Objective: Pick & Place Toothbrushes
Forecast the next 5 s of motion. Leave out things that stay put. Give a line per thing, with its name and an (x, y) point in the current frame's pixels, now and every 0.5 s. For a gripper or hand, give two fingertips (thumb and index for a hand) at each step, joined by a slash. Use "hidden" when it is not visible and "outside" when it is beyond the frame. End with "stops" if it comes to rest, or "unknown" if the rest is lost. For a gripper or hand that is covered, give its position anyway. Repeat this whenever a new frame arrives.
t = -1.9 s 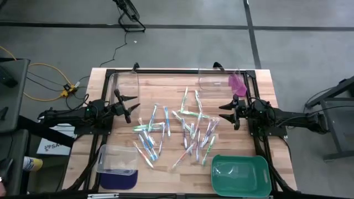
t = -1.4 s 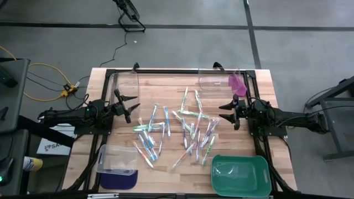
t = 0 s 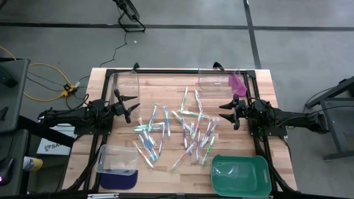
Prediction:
robot's left gripper: (138, 98)/(140, 104) (137, 98)/(140, 104) (130, 88)/(134, 94) (131, 88)/(135, 94) (132, 92)/(136, 98) (125, 91)/(130, 97) (123, 92)/(129, 98) (125, 93)/(130, 99) (126, 93)/(131, 99) (128, 94)/(132, 100) (129, 94)/(133, 101)
robot's right gripper: (218, 114)/(219, 107) (219, 112)/(219, 106) (220, 98)/(222, 93) (208, 96)/(212, 92) (194, 95)/(199, 92) (198, 100)/(204, 98) (201, 104)/(207, 101) (198, 105)/(204, 103) (195, 107)/(201, 104) (197, 109)/(202, 106) (198, 108)/(200, 107)

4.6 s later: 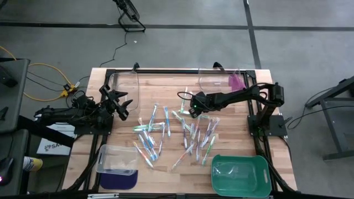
white and green wrapped toothbrush: (199, 102) (197, 103) (190, 100) (185, 96) (183, 95) (185, 93) (200, 83) (214, 79) (213, 78) (213, 80) (213, 83)
red wrapped toothbrush: (197, 125) (197, 125) (194, 125) (190, 124) stops
robot's right gripper: (197, 108)/(202, 105) (198, 108)/(199, 107) (192, 106)/(192, 106) (189, 100)/(189, 100) (184, 102)/(184, 102) (190, 94)/(190, 94) (207, 84)/(207, 84) (222, 80)/(222, 80) (225, 79)/(225, 79) (224, 78)/(226, 74) (215, 89)/(218, 84)

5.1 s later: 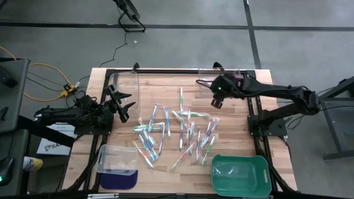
green wrapped toothbrush: (195, 114) (195, 114) (195, 114) (195, 114) (195, 114) (196, 112) (200, 105) (202, 100) (205, 105) (208, 114) (208, 114)
green wrapped toothbrush: (181, 101) (181, 101) (181, 101) (181, 101) (181, 100) (182, 99) (184, 96) (186, 94) (185, 93) stops
robot's right gripper: (213, 94)/(215, 89) (204, 109)/(205, 103) (199, 115)/(199, 110) (199, 117)/(199, 112) (199, 117)/(199, 115) (200, 114)/(200, 114) (205, 106)/(205, 106) (207, 100)/(207, 100) (203, 100)/(203, 99) (201, 104)/(201, 103) (202, 115)/(202, 109)

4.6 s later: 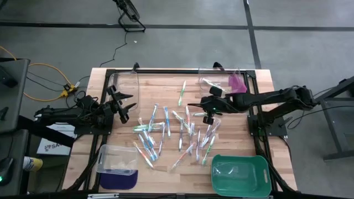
green wrapped toothbrush: (208, 114) (208, 114) (209, 113) (210, 113) (216, 103) (221, 90) (223, 81) (220, 81) (217, 82) stops
human hand: outside outside outside outside outside outside outside (243, 198)/(247, 192) (248, 198)/(252, 194) (250, 198)/(255, 196) outside
robot's right gripper: (201, 106)/(201, 106) (202, 115)/(203, 109) (202, 116)/(203, 111) (202, 115)/(202, 115) (202, 105)/(202, 105) (212, 83)/(213, 82) (215, 77)/(215, 77) (216, 79)/(216, 77) (215, 79)/(218, 74) (216, 74)/(221, 68) (209, 81)/(213, 76)

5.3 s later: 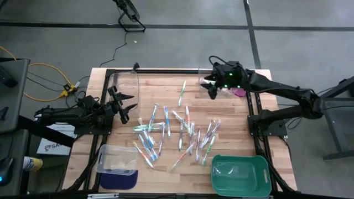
robot's right gripper: (200, 85)/(203, 79) (183, 81)/(187, 77) (177, 82)/(182, 80) (174, 82)/(180, 81) (174, 89)/(181, 89) (175, 94)/(181, 94) (176, 96)/(183, 96) (177, 96)/(183, 96) stops

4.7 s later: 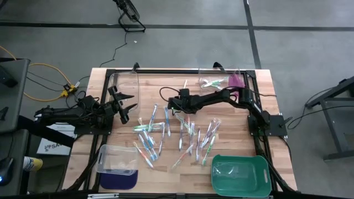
green wrapped toothbrush: (183, 93) (181, 91) (179, 90) (186, 82) (206, 78) (212, 78) (214, 80) (216, 81) hidden hidden hidden
robot's right gripper: (179, 97)/(185, 96) (181, 97)/(182, 97) (180, 95)/(180, 95) (187, 87)/(187, 87) (213, 80)/(213, 80) (221, 78)/(221, 78) (224, 76)/(224, 76) (226, 73)/(226, 71) (223, 75)/(224, 70) (212, 86)/(215, 83) (192, 100)/(194, 96)

